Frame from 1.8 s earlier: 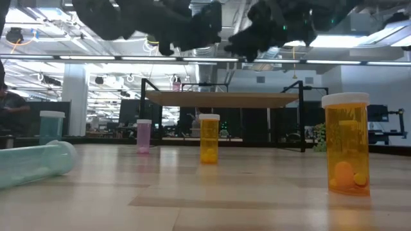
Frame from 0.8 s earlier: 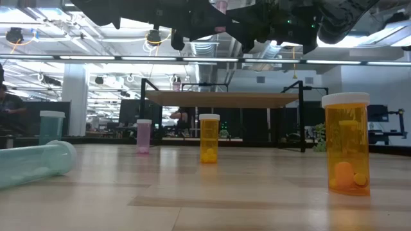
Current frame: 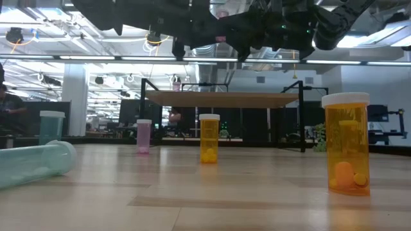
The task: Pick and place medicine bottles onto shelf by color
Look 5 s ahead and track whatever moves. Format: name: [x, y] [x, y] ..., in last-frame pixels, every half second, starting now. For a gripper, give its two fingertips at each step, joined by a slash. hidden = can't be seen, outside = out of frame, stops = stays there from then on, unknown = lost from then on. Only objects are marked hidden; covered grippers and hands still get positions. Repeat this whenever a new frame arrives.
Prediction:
pink medicine bottle: [222, 26] [221, 30] [221, 39] [222, 42] stops
robot's left gripper: [228, 35]/[232, 31] [227, 39]/[232, 34] [214, 53]/[223, 47] [195, 23]/[198, 15] [210, 35]/[210, 31] [213, 24]/[213, 20] [213, 26]/[213, 22] [213, 27]/[213, 22] [213, 26]/[214, 21] [207, 27]/[206, 18] [214, 32]/[209, 21]
robot's right gripper: [218, 26]/[214, 37] [217, 29]/[214, 36] [217, 35]/[215, 42] [218, 44]/[216, 50] [218, 41]/[215, 48] stops

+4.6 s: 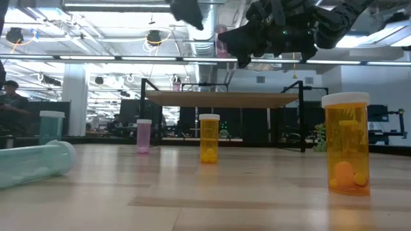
pink medicine bottle: [222, 42] [221, 43] [219, 42] [216, 41] [216, 43] [215, 42] [216, 42] [216, 42] [216, 42] [214, 44] [204, 52]
robot's left gripper: [203, 29]/[202, 20] [216, 32]/[211, 22] [221, 29]/[215, 17] [216, 35]/[208, 23] [217, 35]/[211, 24] [214, 34]/[210, 27] [215, 33]/[212, 27] [214, 32]/[212, 28] [214, 32]/[212, 28] [211, 34]/[209, 31] [201, 41]/[199, 39]
robot's right gripper: [218, 39]/[215, 45] [218, 41]/[215, 47] [215, 40]/[213, 45] [211, 38]/[209, 43] [211, 42]/[209, 47] [211, 40]/[209, 46] [211, 40]/[209, 46] [211, 40]/[209, 46] [211, 40]/[209, 46] [212, 42]/[209, 48] [213, 49]/[210, 59]

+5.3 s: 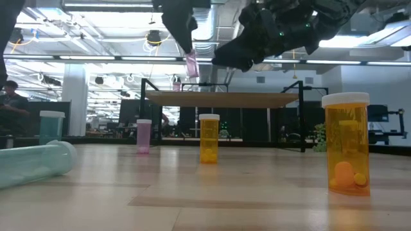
pink medicine bottle: [191, 63] [183, 69] [175, 74] [175, 76] [173, 87] stops
robot's left gripper: [189, 55]/[187, 54] [174, 60]/[174, 59] [173, 67]/[174, 65] [172, 68]/[173, 67] [171, 79]/[172, 78] stops

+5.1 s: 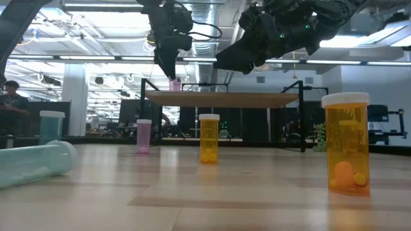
robot's left gripper: [171, 81]/[172, 79] [172, 81]/[173, 79] [170, 81]/[172, 79] [168, 69]/[170, 67] [172, 15]/[168, 3] outside [143, 40]/[130, 29] [135, 93]/[127, 87] [144, 106]/[138, 106] [149, 109]/[143, 106] [151, 117]/[143, 116]
robot's right gripper: [216, 58]/[213, 67] [216, 58]/[213, 67] [216, 58]/[213, 67] [216, 58]/[214, 67] [216, 58]/[214, 67] [221, 38]/[216, 50] [236, 24]/[230, 36] [234, 19]/[228, 31] [235, 21]/[229, 33] stops

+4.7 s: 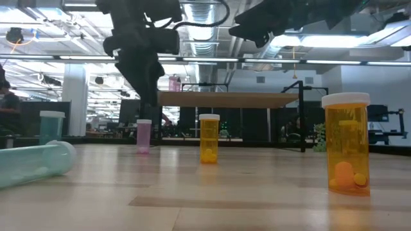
robot's left gripper: [154, 106]/[147, 103] [151, 118]/[144, 117] [150, 120]/[142, 119] [153, 120]/[146, 119] [152, 120]/[145, 119] [147, 124]/[139, 124] [155, 123]/[148, 122] [150, 123]/[144, 123] stops
robot's right gripper: [235, 21]/[229, 33] [235, 21]/[229, 34] [235, 21]/[229, 34] [235, 21]/[229, 34] [235, 21]/[229, 34] [239, 20]/[233, 33] [252, 10]/[246, 23] stops

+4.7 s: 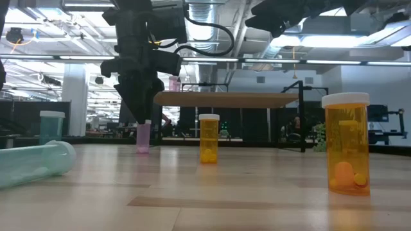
pink medicine bottle: [143, 136] [144, 136] [144, 136] [145, 136] [145, 136] [148, 124] [155, 101] [163, 83] [166, 78] [169, 81] [171, 84]
robot's left gripper: [146, 124]/[142, 124] [147, 124]/[142, 124] [147, 124]/[143, 124] [147, 124]/[143, 124] [147, 123]/[144, 124] [152, 112]/[148, 112] [158, 89]/[155, 87] [164, 74]/[163, 72] [169, 61]/[168, 60] [169, 75]/[168, 73] [171, 77]/[170, 76]

